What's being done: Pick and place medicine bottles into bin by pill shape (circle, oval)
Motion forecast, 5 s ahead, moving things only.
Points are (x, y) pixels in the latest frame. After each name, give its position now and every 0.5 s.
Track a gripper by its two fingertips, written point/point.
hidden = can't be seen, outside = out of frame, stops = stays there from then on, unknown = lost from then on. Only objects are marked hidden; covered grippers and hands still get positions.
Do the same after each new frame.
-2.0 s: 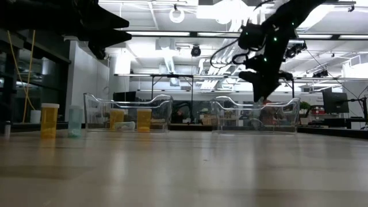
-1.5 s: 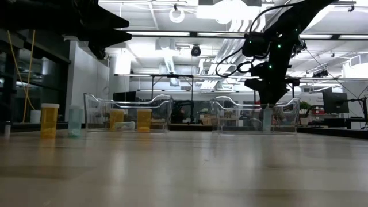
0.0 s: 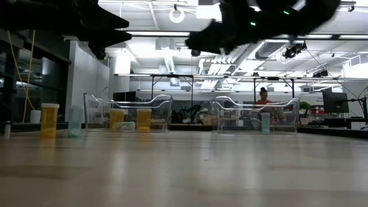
light blue pill bottle: (75, 121) (75, 121) (75, 121) (75, 121) (75, 121) (91, 107) (159, 57) (185, 69) (189, 72) (192, 68) (194, 64)
robot's left gripper: (132, 36)/(129, 25) (132, 37)/(129, 25) (94, 73)/(95, 68) (78, 107)/(81, 107) (76, 115)/(79, 116) (88, 104)/(89, 103) (165, 39)/(167, 34) (184, 64)/(186, 60) (189, 60)/(191, 55) (191, 56)/(193, 51) (191, 56)/(193, 50)
robot's right gripper: (185, 42)/(188, 45) (228, 23)/(229, 30) (228, 29)/(228, 35) (228, 29)/(228, 35) (228, 29)/(228, 35) (228, 29)/(228, 35) (223, 45)/(224, 50) (199, 63)/(201, 65) (188, 74)/(191, 75) (186, 68)/(189, 70) (186, 68)/(188, 69)

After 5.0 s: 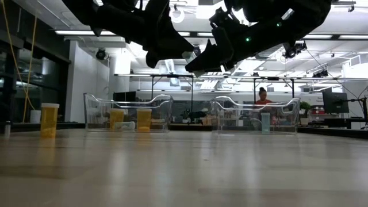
light blue pill bottle: (194, 64) (195, 64) (219, 65) (244, 77) (244, 99) (243, 115) (245, 126) stops
robot's left gripper: (191, 56)/(193, 50) (191, 56)/(194, 49) (169, 30)/(170, 21) (136, 26)/(135, 15) (135, 25)/(134, 15) (135, 25)/(134, 15) (135, 25)/(134, 15) (135, 26)/(134, 15) (136, 25)/(133, 15) (136, 26)/(134, 15) (127, 46)/(125, 41)
robot's right gripper: (186, 68)/(188, 69) (186, 68)/(188, 69) (211, 70)/(212, 70) (240, 77)/(243, 78) (247, 107)/(252, 107) (243, 120)/(248, 120) (242, 121)/(250, 121) (217, 74)/(224, 76) (225, 45)/(226, 52) stops

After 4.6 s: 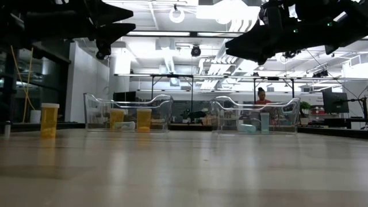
amber pill bottle: (49, 120) (49, 120) (49, 120) (49, 120) (49, 120) (54, 116) (125, 68) (171, 56) (179, 57) (181, 53) (181, 52)
robot's left gripper: (135, 25)/(133, 14) (113, 53)/(110, 49) (68, 96)/(58, 96) (53, 113)/(40, 113) (54, 113)/(44, 113) (56, 108)/(52, 107) (133, 51)/(132, 49) (171, 49)/(172, 46) (175, 51)/(176, 47) (176, 48)/(176, 44) (176, 48)/(176, 44)
robot's right gripper: (225, 45)/(226, 51) (226, 47)/(226, 53) (226, 47)/(226, 53) (226, 47)/(226, 53) (226, 48)/(226, 53) (226, 48)/(226, 53) (225, 28)/(225, 36) (225, 29)/(224, 37) (215, 33)/(215, 41) (185, 45)/(186, 52) (172, 48)/(173, 55)

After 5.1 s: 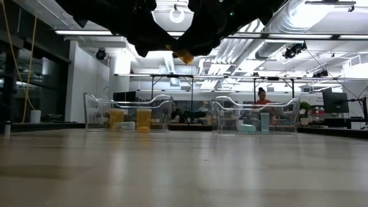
amber pill bottle: (181, 52) (181, 51) (191, 55) (203, 60) (217, 64) (242, 67) (242, 99) (234, 115) (227, 128) stops
robot's left gripper: (176, 48)/(176, 44) (176, 48)/(176, 44) (176, 48)/(176, 44) (174, 44)/(174, 36) (141, 39)/(139, 30) (128, 37)/(124, 26) stops
robot's right gripper: (172, 48)/(173, 54) (174, 53)/(175, 57) (175, 55)/(175, 57) (177, 58)/(177, 60) (214, 66)/(214, 68) (236, 66)/(239, 67) (237, 104)/(240, 105) (230, 111)/(234, 113) (234, 89)/(239, 92) (253, 40)/(250, 51) (256, 36)/(252, 49)

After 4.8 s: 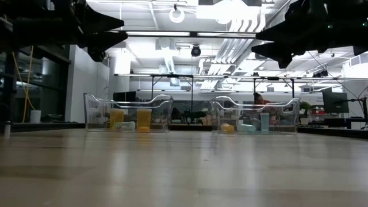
robot's right gripper: (256, 36)/(252, 48) (277, 40)/(272, 52) (359, 0)/(330, 27) outside outside outside outside outside outside outside outside

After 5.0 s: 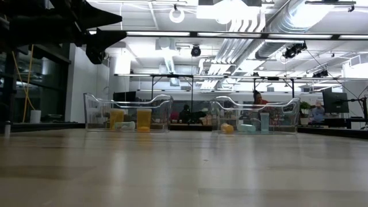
wide amber pill bottle: hidden hidden (257, 33) (163, 8) (159, 4) (157, 2) (158, 2) (158, 3) (157, 17) (145, 59) (130, 94)
robot's left gripper: (126, 34)/(122, 20) (126, 34)/(122, 20) (126, 28)/(119, 14) (145, 24)/(136, 6) (164, 18)/outside (166, 12)/outside (165, 8)/outside (165, 10)/outside (165, 23)/(162, 11) (145, 62)/(151, 60) (125, 101)/(132, 101)
robot's right gripper: outside outside (229, 36)/(234, 41) outside/(171, 10) outside/(170, 8) outside/(166, 2) outside/(166, 1) outside/(166, 1) outside outside outside

